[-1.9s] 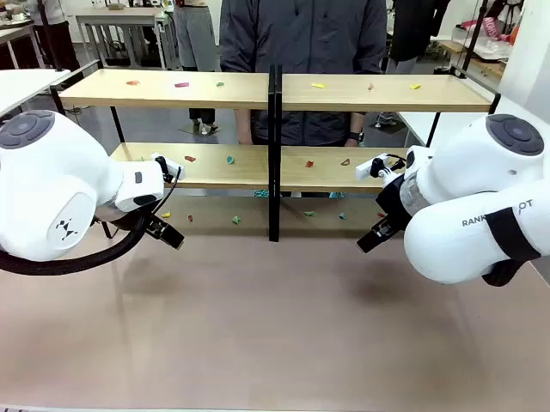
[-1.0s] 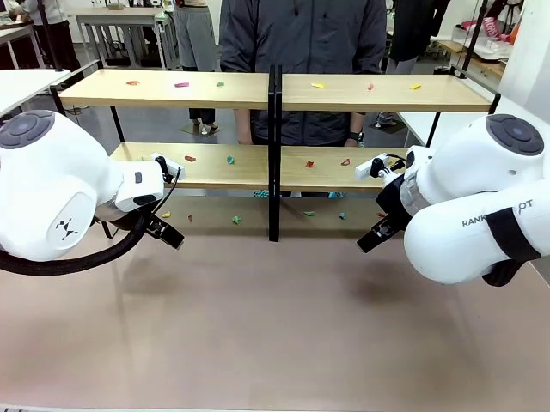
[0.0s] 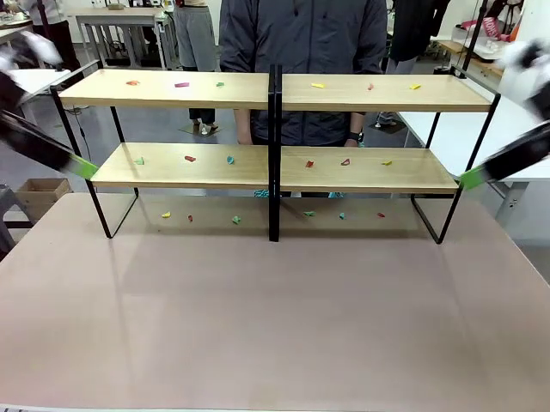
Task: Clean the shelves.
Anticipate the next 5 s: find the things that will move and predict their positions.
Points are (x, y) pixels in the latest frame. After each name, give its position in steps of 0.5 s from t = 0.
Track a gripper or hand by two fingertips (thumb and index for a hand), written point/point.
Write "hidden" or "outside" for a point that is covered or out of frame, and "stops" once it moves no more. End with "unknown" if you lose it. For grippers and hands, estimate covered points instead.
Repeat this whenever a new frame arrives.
turquoise microfiber duster: (297, 192) (297, 191) (318, 91) hidden hidden hidden (198, 16) (201, 24) (202, 27) (204, 25) (207, 21)
hand on the left: (256, 175)/(251, 185) (261, 174)/(256, 185) (276, 80)/(278, 98) (272, 32)/(272, 49) (255, 16)/(247, 24) (239, 0)/(222, 0) (243, 9)/(220, 13) (245, 13)/(223, 17) (246, 14)/(226, 16) (248, 11)/(227, 14) (250, 8)/(229, 11)
robot's left gripper: (89, 175)/(67, 155) outside outside outside outside outside outside outside outside outside/(13, 39) outside/(124, 35)
robot's right gripper: (492, 164)/(464, 180) outside outside outside outside outside outside stops

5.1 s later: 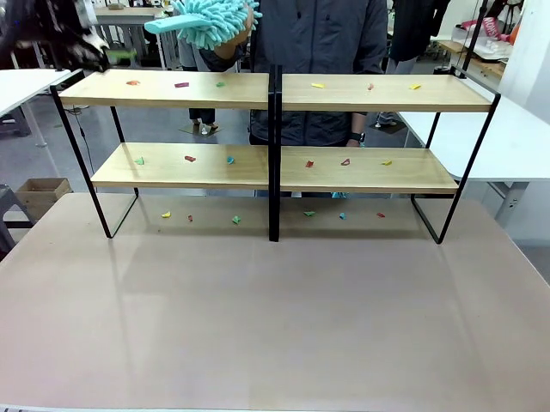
turquoise microfiber duster: (331, 193) (331, 193) (331, 193) (331, 193) (331, 193) (331, 193) (323, 191) (306, 188) hidden hidden hidden
hand on the left: (250, 8)/(229, 10) (247, 9)/(227, 12) (247, 9)/(226, 11) (250, 6)/(230, 9) (254, 4)/(235, 6) (257, 2)/(239, 3) (272, 91)/(262, 99) (280, 164)/(276, 177) (247, 185)/(243, 195) (243, 190)/(238, 197) (247, 185)/(244, 195)
hand on the right: (342, 172)/(345, 184) (343, 173)/(346, 185) (344, 173)/(347, 185) (344, 174)/(348, 186) (345, 174)/(348, 186) (345, 174)/(349, 186) (343, 172)/(346, 184) (336, 170)/(339, 182) (345, 185)/(348, 196) (352, 190)/(356, 197) (341, 185)/(345, 196)
robot's left gripper: outside/(131, 50) outside/(149, 65) outside/(178, 60) (187, 24)/(187, 43) (192, 34)/(192, 35) (193, 32)/(193, 39) (161, 3)/(162, 12) outside outside outside outside

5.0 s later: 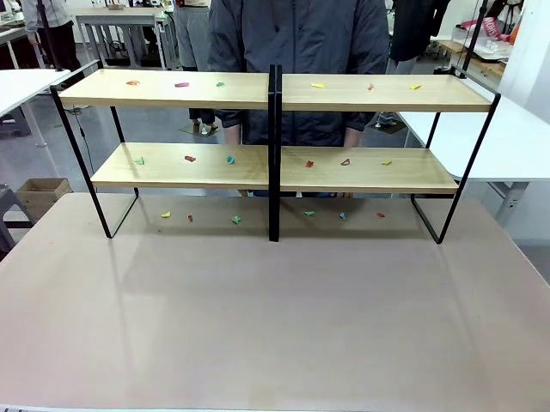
turquoise microfiber duster: hidden hidden (34, 153) (72, 190) (110, 227) (89, 218) (28, 191) (45, 201) (96, 215) (123, 215) (161, 200)
turquoise microfiber duster: hidden hidden (320, 67) (308, 91) (297, 116) (304, 129) (348, 134) (392, 138) (418, 140) (384, 127) (333, 145)
red paper scrap: (309, 164) (309, 164) (309, 164) (309, 164) (309, 164) (322, 164) (342, 164) hidden (439, 219) stops
dark red paper scrap: (345, 162) (345, 162) (345, 162) (345, 162) (345, 162) (346, 162) (348, 162) hidden (435, 216) stops
yellow paper scrap: (387, 163) (387, 163) (387, 163) (387, 163) (387, 163) (387, 163) (387, 163) hidden (459, 225) stops
hand on the left: (247, 185)/(244, 195) (266, 142)/(261, 154) (288, 57)/(286, 70) (289, 61)/(287, 74) (290, 66)/(287, 78) (306, 73)/(301, 83) (333, 85)/(334, 99) (362, 101)/(366, 118) (383, 112)/(382, 121) (340, 102)/(337, 112) (296, 119)/(292, 129)
hand on the right: (341, 185)/(345, 196) (349, 172)/(352, 184) (363, 170)/(366, 182) (359, 171)/(363, 183) (356, 171)/(360, 183) (358, 171)/(361, 183) (363, 170)/(366, 182) (366, 168)/(369, 180) (367, 167)/(370, 179) (366, 168)/(369, 180) (361, 172)/(364, 184)
robot's left gripper: outside outside outside outside outside (21, 251)/(19, 259) outside outside outside (104, 242)/(100, 248) (142, 221)/(137, 226)

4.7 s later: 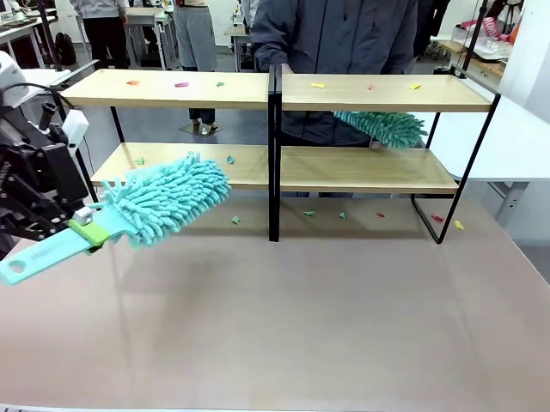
turquoise microfiber duster: (132, 213) (181, 191) (216, 170) (215, 170) (189, 176) (133, 184) (109, 185) (121, 184) (108, 187) (37, 134) hidden
turquoise microfiber duster: (365, 120) (312, 162) (279, 188) hidden hidden (282, 167) (266, 117) (242, 76) (253, 61) (286, 33) (316, 53)
light green paper scrap: (139, 161) hidden hidden hidden hidden hidden hidden (101, 238) hidden (101, 238) (101, 238)
blue paper scrap: (230, 160) hidden hidden hidden hidden hidden hidden (73, 246) stops
yellow paper scrap: (318, 85) (318, 85) (318, 85) (318, 85) (318, 85) (318, 85) (318, 85) (318, 85) (318, 85) (318, 85) (340, 88)
hand on the left: (316, 96)/(313, 106) (282, 134)/(277, 145) (258, 161)/(253, 173) (257, 175)/(252, 186) (258, 170)/(256, 181) (261, 133)/(263, 145) (252, 71)/(249, 73) (236, 29)/(229, 29) (243, 28)/(239, 40) (284, 16)/(288, 32) (324, 20)/(325, 39)
hand on the right: (365, 169)/(369, 181) (358, 174)/(362, 185) (352, 181)/(355, 192) (356, 185)/(359, 195) (359, 183)/(363, 193) (358, 175)/(361, 186) (361, 172)/(365, 184) (367, 172)/(370, 184) stops
robot's left gripper: (97, 244)/(93, 250) (169, 216)/(165, 220) (208, 202)/(203, 206) (218, 209)/(214, 211) (197, 211)/(192, 214) (164, 213)/(159, 217) (121, 213)/(115, 216) (143, 211)/(137, 215) (80, 231)/(75, 235) outside outside

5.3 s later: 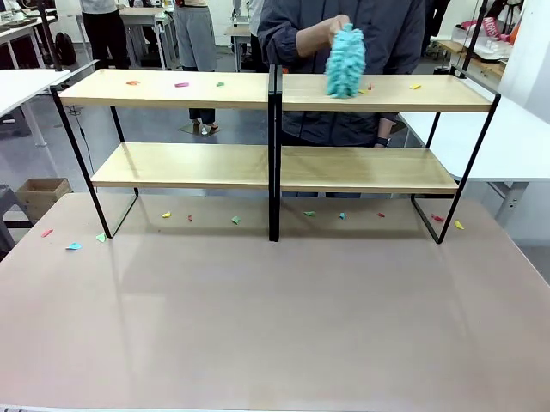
turquoise microfiber duster: hidden hidden hidden hidden (39, 202) (49, 209) (98, 245) (200, 286) (220, 290) (262, 290) (297, 266)
turquoise microfiber duster: (345, 58) (396, 60) (429, 60) (425, 59) (394, 57) (363, 93) (307, 180) (279, 188) hidden hidden hidden
yellow paper scrap: (362, 91) hidden hidden hidden (445, 175) stops
small orange paper scrap: (370, 87) hidden (496, 145) (493, 168) (487, 206) (485, 221) stops
yellow paper scrap: (415, 87) (418, 87) hidden hidden (437, 212) stops
hand on the left: (345, 21)/(337, 39) (379, 31)/(370, 50) (398, 33)/(393, 52) (383, 43)/(384, 58) (346, 57)/(353, 66) (315, 88)/(321, 96) (286, 150)/(282, 162) (255, 173)/(250, 184) (256, 182)/(252, 192) (257, 178)/(254, 188) (257, 146)/(251, 155)
hand on the right: (370, 171)/(374, 183) (372, 171)/(376, 183) (373, 171)/(377, 183) (373, 171)/(376, 183) (371, 172)/(375, 184) (368, 174)/(371, 186) (362, 176)/(366, 188) (355, 179)/(358, 190) (357, 184)/(361, 194) (359, 185)/(364, 194) (361, 176)/(364, 188)
robot's left gripper: outside outside outside outside outside outside outside (137, 331)/(134, 333) (141, 329)/(139, 332) (230, 337)/(224, 339) (301, 297)/(295, 300)

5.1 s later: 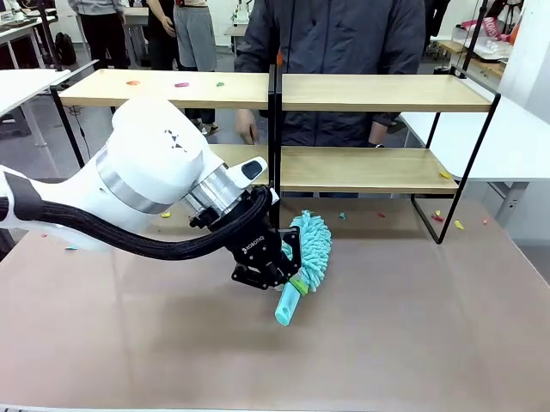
turquoise microfiber duster: (304, 261) (309, 260) (309, 258) (309, 256) (311, 251) (319, 241) (339, 235) (363, 232) (399, 237) (420, 235) (424, 233)
turquoise microfiber duster: hidden (266, 33) (200, 38) (133, 43) (109, 44) (155, 32) (201, 29) hidden hidden hidden hidden
orange paper scrap: (132, 83) (132, 83) hidden hidden hidden (89, 227) stops
pink paper scrap: (181, 85) (181, 85) hidden hidden hidden (53, 227) stops
green paper scrap: (220, 84) (220, 84) hidden hidden hidden (82, 222) stops
hand on the left: (257, 140)/(251, 148) (235, 15)/(230, 27) (196, 17)/(191, 20) (157, 18)/(151, 14) (150, 20)/(141, 13) (165, 15)/(157, 17) (204, 60)/(197, 71) (255, 154)/(248, 164) (247, 170)/(242, 181) (246, 162)/(239, 172) (244, 149)/(237, 160)
robot's left gripper: (304, 293)/(298, 296) (307, 294)/(301, 297) (319, 292)/(314, 295) (320, 295)/(314, 297) (321, 291)/(315, 293) (318, 277)/(313, 279) (353, 277)/(348, 278) (371, 268)/(366, 268) (393, 276)/(388, 277) (413, 279)/(408, 281) (408, 260)/(404, 263)

